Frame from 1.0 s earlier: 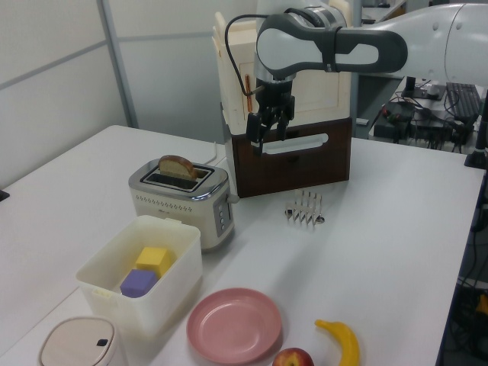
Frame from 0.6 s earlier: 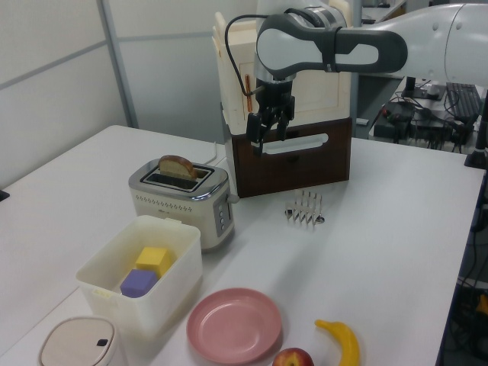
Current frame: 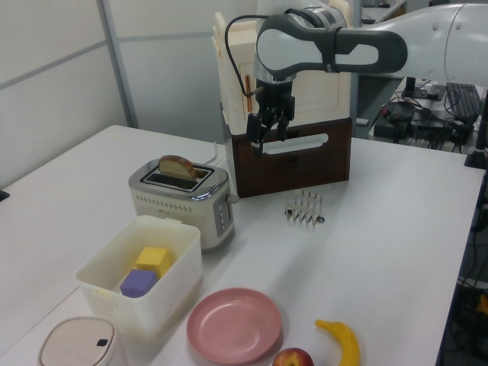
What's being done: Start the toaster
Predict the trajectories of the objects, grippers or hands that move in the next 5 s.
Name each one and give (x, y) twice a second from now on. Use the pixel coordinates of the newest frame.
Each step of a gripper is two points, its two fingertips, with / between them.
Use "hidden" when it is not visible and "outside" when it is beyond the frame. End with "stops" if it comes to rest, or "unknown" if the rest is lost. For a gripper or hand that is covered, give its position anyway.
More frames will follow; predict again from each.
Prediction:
gray toaster lever: (233, 199) (233, 199) (233, 199) (233, 199) (233, 199) (233, 199) (233, 199) (233, 199) (233, 202) (234, 207) (235, 214)
slice of bread: (178, 173) (178, 173) (178, 173) (178, 173) (178, 173) (178, 173) (178, 173) (178, 173) (178, 175) (179, 179) (182, 184)
gripper: (280, 140)/(258, 154) (278, 141)/(256, 155) (255, 146)/(234, 161) (231, 144)/(208, 156) (225, 157)/(220, 161) (229, 167)/(229, 167) (238, 183)/(238, 183) (241, 197)/(241, 197) (242, 202)/(241, 202) (240, 204)/(240, 205) (239, 213)/(239, 213)

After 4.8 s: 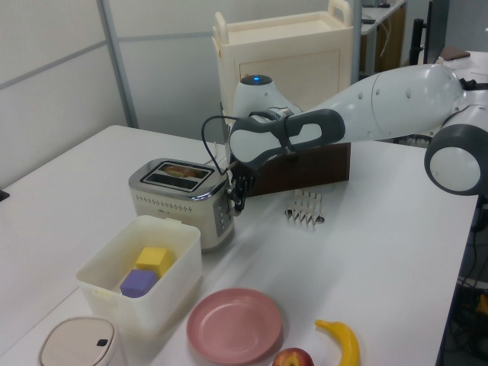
gray toaster lever: (234, 212) (235, 217) (236, 219) (236, 218) (235, 213) (234, 203) stops
slice of bread: (181, 183) (183, 184) (184, 185) (183, 185) (182, 183) (178, 177) stops
gripper: (239, 208)/(239, 208) (240, 215)/(240, 215) (241, 216)/(241, 216) (241, 215)/(240, 215) (240, 212)/(239, 212) (238, 195)/(238, 195) (247, 174)/(243, 178) (260, 155)/(241, 171) stops

